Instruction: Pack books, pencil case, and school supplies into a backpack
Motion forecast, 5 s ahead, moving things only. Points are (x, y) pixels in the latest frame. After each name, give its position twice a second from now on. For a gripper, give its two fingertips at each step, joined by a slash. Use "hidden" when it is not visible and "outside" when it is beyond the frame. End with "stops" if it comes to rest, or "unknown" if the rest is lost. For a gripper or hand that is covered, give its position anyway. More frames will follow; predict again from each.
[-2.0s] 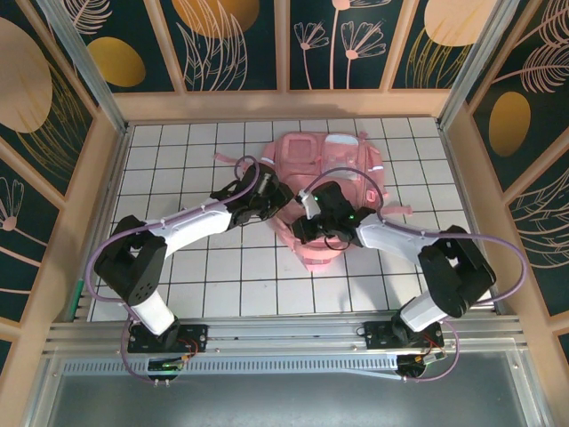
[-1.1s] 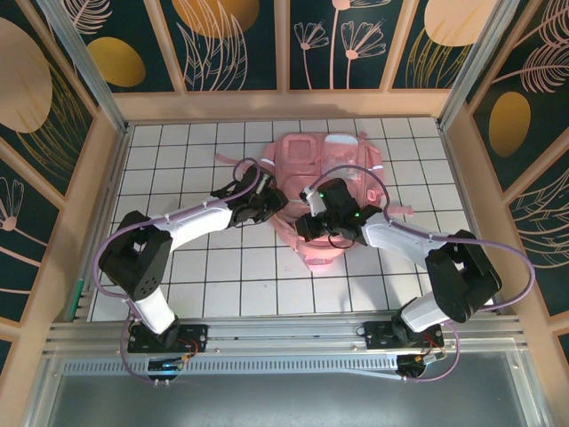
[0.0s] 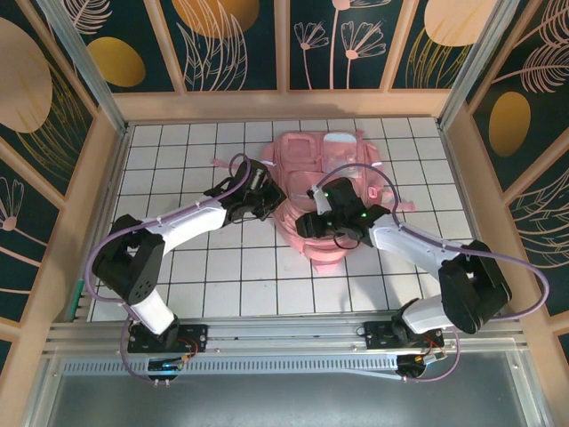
pink backpack: (324, 193) (324, 193) (324, 193) (323, 193) (323, 192) (322, 192) (324, 185) (324, 178) (317, 183) stops
robot's left gripper: (274, 190)/(275, 189) (277, 189)/(277, 188) (277, 188)/(277, 188) (276, 188)/(276, 188) (275, 187)/(275, 187) (273, 188)/(274, 187) (265, 183)/(265, 183) (263, 182)/(270, 173) (274, 196)/(281, 185) (277, 195)/(277, 195) (277, 196)/(277, 196)
robot's right gripper: (298, 224)/(309, 220) (306, 219)/(316, 217) (306, 222)/(314, 221) (299, 226)/(308, 225) (295, 226)/(303, 225) (299, 224)/(299, 224) (327, 214)/(327, 214) (327, 215)/(328, 215) (302, 210)/(302, 210) (303, 218)/(303, 218) (298, 226)/(301, 225)

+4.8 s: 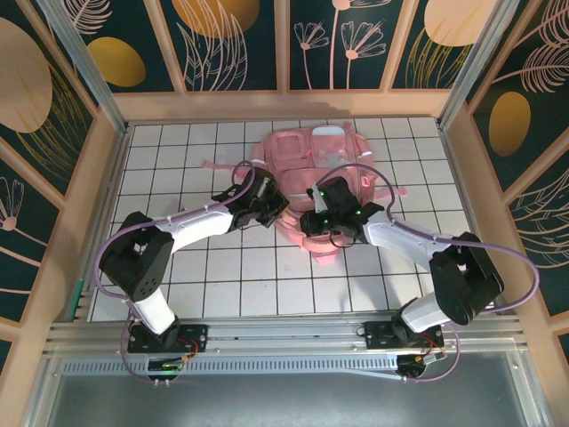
pink backpack: (316, 184) (316, 184) (311, 185) (303, 183) (304, 187) (306, 191) (306, 191) (305, 190) stops
robot's left gripper: (277, 196)/(277, 196) (277, 197)/(277, 197) (275, 196)/(275, 196) (265, 191)/(265, 191) (237, 185)/(246, 178) (248, 202)/(257, 192) (256, 204)/(256, 203) (264, 197)/(264, 197) (263, 198)/(263, 198) (266, 203)/(266, 203) (252, 197)/(263, 189)
robot's right gripper: (301, 222)/(302, 222) (297, 225)/(301, 224) (303, 224)/(303, 224) (328, 215)/(328, 215) (302, 222)/(302, 222) (290, 227)/(291, 227) (291, 231)/(291, 231) (322, 227)/(322, 227) (348, 208)/(348, 208) (355, 195)/(362, 195) (356, 181)/(368, 179)

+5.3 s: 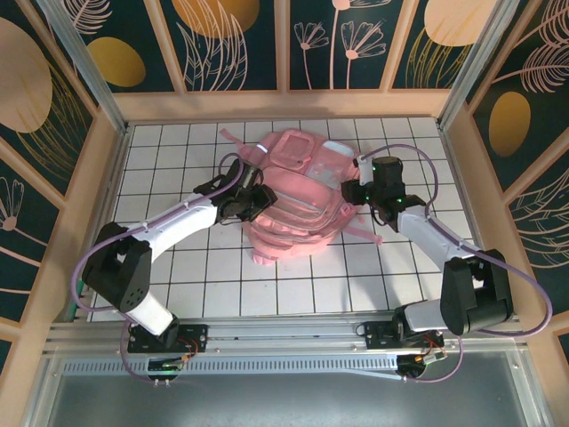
pink backpack: (301, 192) (303, 188) (303, 187) (303, 187) (303, 187) (303, 187) (303, 187) (303, 187) (303, 187) (305, 187) (316, 192)
robot's left gripper: (252, 200)/(262, 191) (255, 190)/(255, 190) (258, 182)/(258, 181) stops
robot's right gripper: (346, 183)/(358, 179) (336, 206)/(346, 196) (332, 213)/(335, 199) (331, 212)/(334, 200) (329, 212)/(331, 203) (328, 214)/(329, 205) (327, 215)/(329, 205) (326, 216)/(327, 213) (325, 219)/(325, 212) (320, 219)/(321, 215) (326, 206)/(326, 206)

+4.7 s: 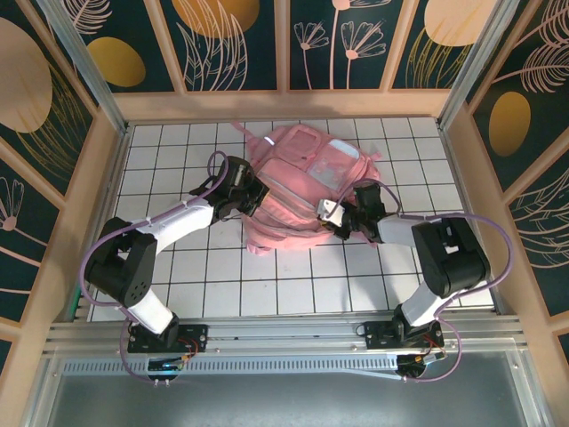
pink backpack: (306, 187) (323, 196) (333, 201) (332, 202) (335, 210) (337, 210) (339, 211) (342, 209) stops
robot's left gripper: (258, 185)/(258, 185) (272, 190)/(272, 190) (278, 192)/(278, 192) (282, 186)/(282, 186) (285, 192)/(286, 189) (276, 196)/(282, 192) (281, 211)/(293, 217) (280, 222)/(286, 240) (299, 206)/(301, 219) (301, 211)/(303, 219) (303, 215)/(303, 216)
robot's right gripper: (321, 218)/(321, 217) (323, 214)/(324, 213) (313, 230)/(313, 230) (299, 241)/(299, 241) (284, 226)/(290, 224) (307, 217)/(314, 205) (314, 246)/(317, 230) (319, 234)/(319, 234) (323, 226)/(323, 226) stops

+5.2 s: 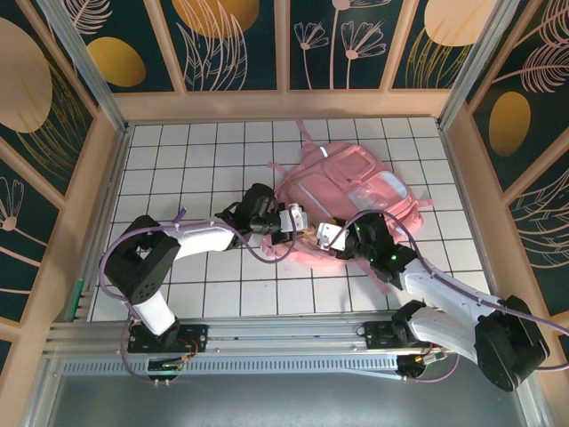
pink backpack: (343, 207) (343, 207) (339, 209) (337, 214) (332, 219) (323, 223) (321, 225) (322, 227) (313, 226) (311, 224) (312, 220)
purple pen: (174, 224) (174, 224) (174, 224) (174, 224) (174, 224) hidden hidden hidden (174, 224) (174, 224) (198, 220)
robot's left gripper: (301, 216)/(301, 216) (302, 214)/(303, 215) (285, 202)/(285, 202) (287, 204)/(288, 204) (293, 207)/(293, 208) (259, 195)/(259, 195) (258, 202)/(258, 203) (237, 172)/(251, 182) (154, 178)/(187, 170) (141, 225)/(170, 228) (165, 227)/(171, 227)
robot's right gripper: (326, 232)/(329, 222) (326, 226)/(328, 221) (326, 224)/(327, 223) (319, 234)/(322, 222) (310, 216)/(312, 213) (303, 222)/(303, 221) (306, 217)/(306, 216) (308, 219)/(307, 218) (297, 212)/(297, 211) (298, 207)/(298, 206) (301, 205)/(301, 204)

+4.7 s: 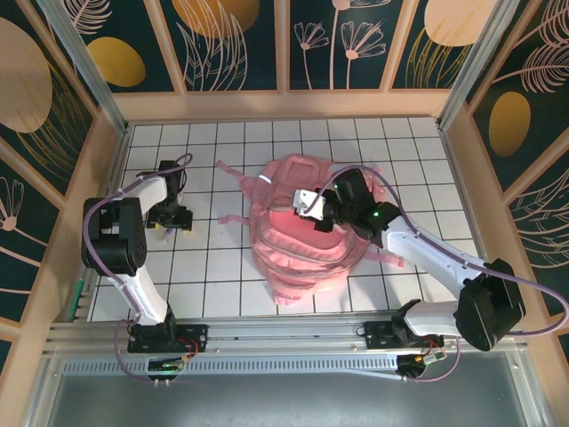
pink backpack: (311, 224) (313, 218) (315, 212) (316, 208) (316, 207) (317, 208) (320, 212) (322, 216) stops
purple pen: (174, 224) (214, 217) (254, 210) (283, 203) (301, 195) (300, 194) hidden hidden hidden hidden hidden
robot's left gripper: (147, 224)/(171, 226) (169, 226)/(171, 225) (234, 200)/(235, 199) (281, 201)/(281, 200) (279, 199)/(290, 183) (221, 177)/(250, 174) (241, 183)/(259, 203) (261, 186)/(266, 206) (272, 199)/(274, 213) (273, 209)/(273, 209) (270, 208)/(270, 208)
robot's right gripper: (299, 207)/(299, 205) (301, 205)/(301, 204) (301, 190)/(302, 189) (304, 183)/(305, 183) (308, 182)/(309, 181) (304, 191)/(305, 190) (309, 201)/(309, 200) (314, 217)/(314, 216) (314, 219)/(314, 218) (308, 230)/(307, 212) (307, 173)/(326, 181)

